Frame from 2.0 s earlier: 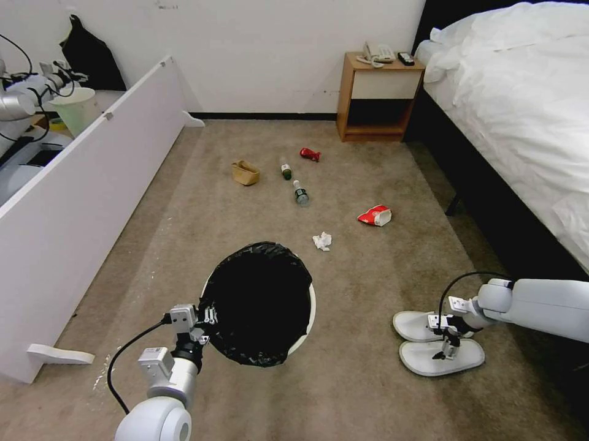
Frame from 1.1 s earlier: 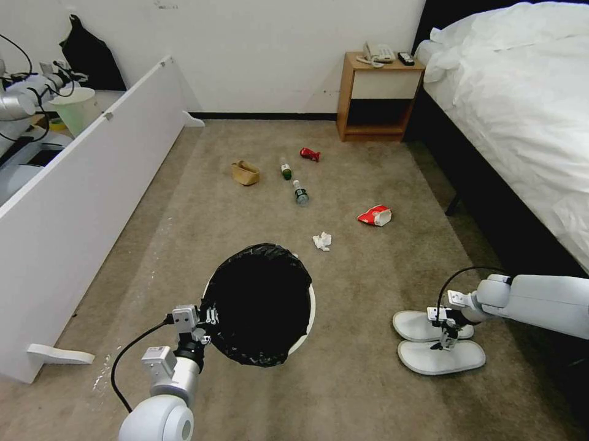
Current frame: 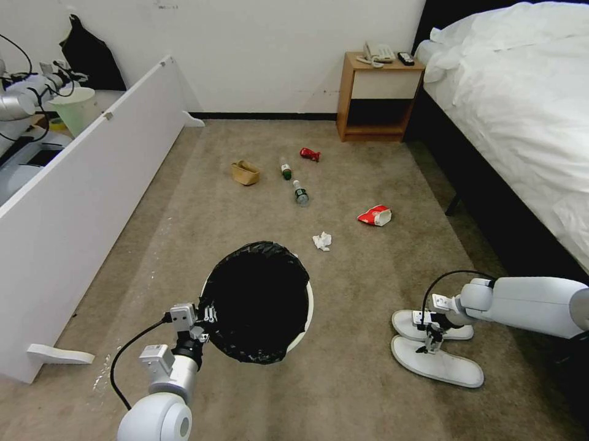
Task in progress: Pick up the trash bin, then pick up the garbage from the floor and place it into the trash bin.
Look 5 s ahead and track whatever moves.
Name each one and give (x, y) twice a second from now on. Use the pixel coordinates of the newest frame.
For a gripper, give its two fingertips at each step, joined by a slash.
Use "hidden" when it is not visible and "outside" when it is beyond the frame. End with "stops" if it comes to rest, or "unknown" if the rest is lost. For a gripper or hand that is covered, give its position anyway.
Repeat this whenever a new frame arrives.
white slipper: (437, 362) (437, 362) (437, 362) (438, 362) (438, 362) (437, 361) (428, 358) (419, 352) (410, 332) (419, 309) (411, 283)
robot's left gripper: (212, 293)/(213, 293) (210, 293)/(211, 293) (210, 293)/(211, 293) (210, 293)/(211, 293) (211, 293)/(212, 293) (211, 293)/(212, 293) (212, 294)/(214, 293) (212, 297)/(213, 297) (211, 299)/(212, 299) (212, 302)/(213, 302) (217, 306)/(218, 306)
robot's right gripper: (415, 320)/(418, 351) (410, 321)/(414, 352) (407, 324)/(410, 354) (409, 336)/(411, 353) (409, 344)/(409, 345) (408, 344)/(408, 344) (402, 344)/(402, 344) (397, 337)/(397, 337) (401, 314)/(401, 314) (420, 292)/(420, 293) (419, 267)/(419, 268)

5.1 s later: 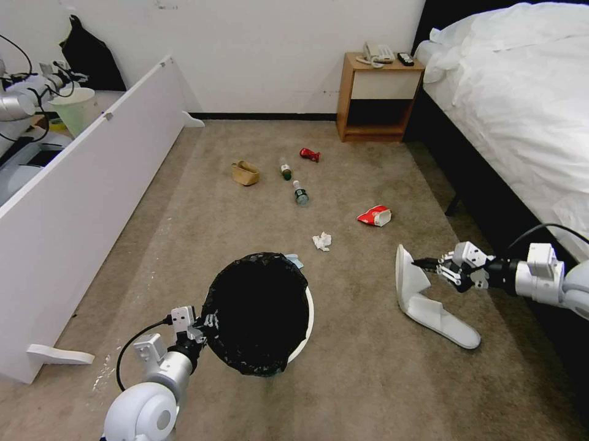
white trash bin with black liner: (259, 314) (262, 322) (267, 329) (281, 327) (300, 321) (319, 317) (336, 313) (336, 313) (336, 312) (339, 311) (343, 311)
white slipper: (409, 277) (384, 247) (358, 222) (330, 218) (311, 236) (304, 260) (306, 285) (315, 296) (325, 307) (325, 325) (325, 336)
robot's left gripper: (218, 306)/(219, 306) (221, 314)/(222, 314) (227, 322)/(228, 321) (238, 320)/(239, 320) (259, 312)/(260, 312) (282, 307)/(283, 306) (295, 307)/(296, 306) (294, 308)/(295, 308) (294, 308)/(295, 307) (299, 307)/(300, 307) (301, 308)/(301, 308)
robot's right gripper: (416, 261)/(416, 262) (395, 228)/(395, 228) (371, 200)/(371, 201) (352, 188)/(352, 189) (321, 212)/(321, 213) (311, 238)/(311, 238) (315, 263)/(315, 263) (323, 278)/(323, 279) (332, 291)/(332, 292) (334, 290)/(334, 305) (336, 280)/(337, 327)

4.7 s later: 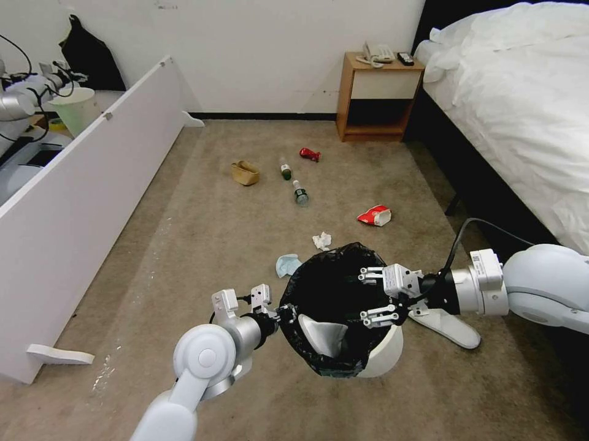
white trash bin with black liner: (341, 311) (343, 311) (339, 316) (334, 320) (323, 323) (313, 322) (304, 324) stops
white slipper: (324, 335) (325, 336) (321, 341) (316, 345) (306, 348) (295, 345) (286, 347) (283, 347) stops
white slipper: (439, 320) (439, 320) (439, 320) (439, 320) (439, 320) (439, 320) (439, 320) (439, 320) (439, 320) (439, 320) (444, 333)
robot's left gripper: (300, 307)/(300, 307) (301, 308)/(302, 308) (299, 313)/(300, 312) (290, 316)/(291, 316) (282, 319)/(282, 319) (272, 314)/(272, 314) (262, 317)/(263, 317) (259, 316)/(259, 315) stops
robot's right gripper: (334, 285)/(334, 312) (338, 276)/(339, 331) (339, 257)/(337, 317) (359, 211)/(347, 272) (397, 180)/(374, 232) (432, 192)/(403, 229) (452, 221)/(419, 249) (461, 220)/(422, 254) stops

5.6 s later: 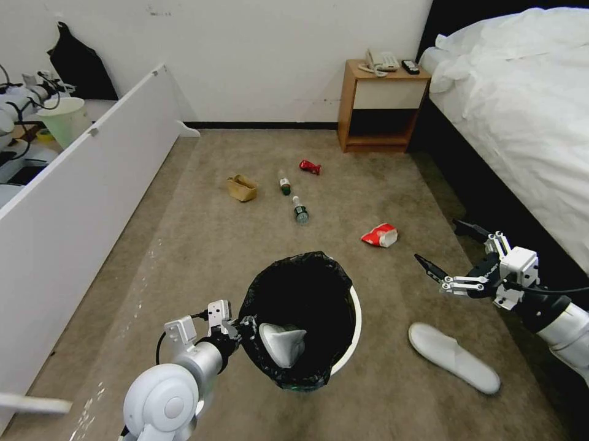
white slipper: (453, 358) (456, 366) (460, 373) (463, 380) stops
robot's right gripper: (458, 223)/(420, 257) (460, 227)/(423, 262) (471, 246)/(437, 276) (475, 255)/(444, 284) (474, 264)/(446, 291) (475, 272)/(447, 297) (480, 271)/(451, 295) (489, 266)/(460, 291) (493, 266)/(464, 291) (493, 279)/(469, 306) (503, 295)/(482, 322)

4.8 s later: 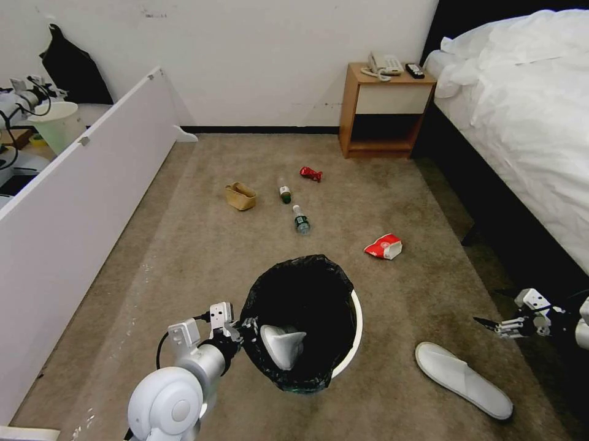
robot's right gripper: (499, 292)/(477, 319) (505, 300)/(485, 327) (508, 303)/(488, 330) (505, 304)/(485, 331) (443, 266)/(432, 296) (422, 296)/(414, 326) (422, 306)/(415, 336) (444, 316)/(436, 346) (452, 321)/(443, 351) (453, 328)/(441, 355) (458, 334)/(444, 360)

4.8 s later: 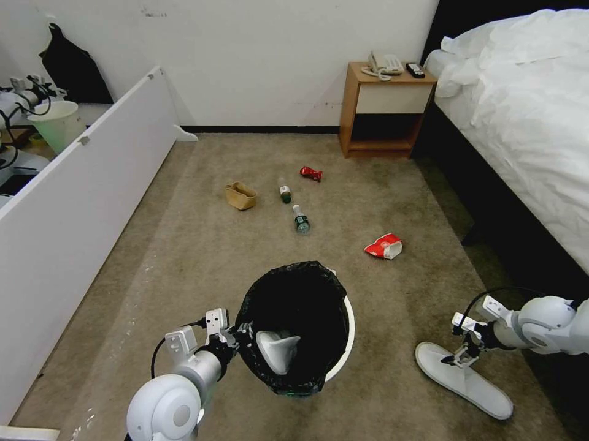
robot's right gripper: (456, 334)/(443, 360) (458, 337)/(444, 363) (450, 337)/(437, 363) (449, 340)/(437, 366) (457, 342)/(445, 368) (442, 341)/(431, 366) (436, 348)/(425, 374) (442, 351)/(430, 377) (447, 357)/(435, 382) (446, 354)/(432, 379) (447, 349)/(433, 374)

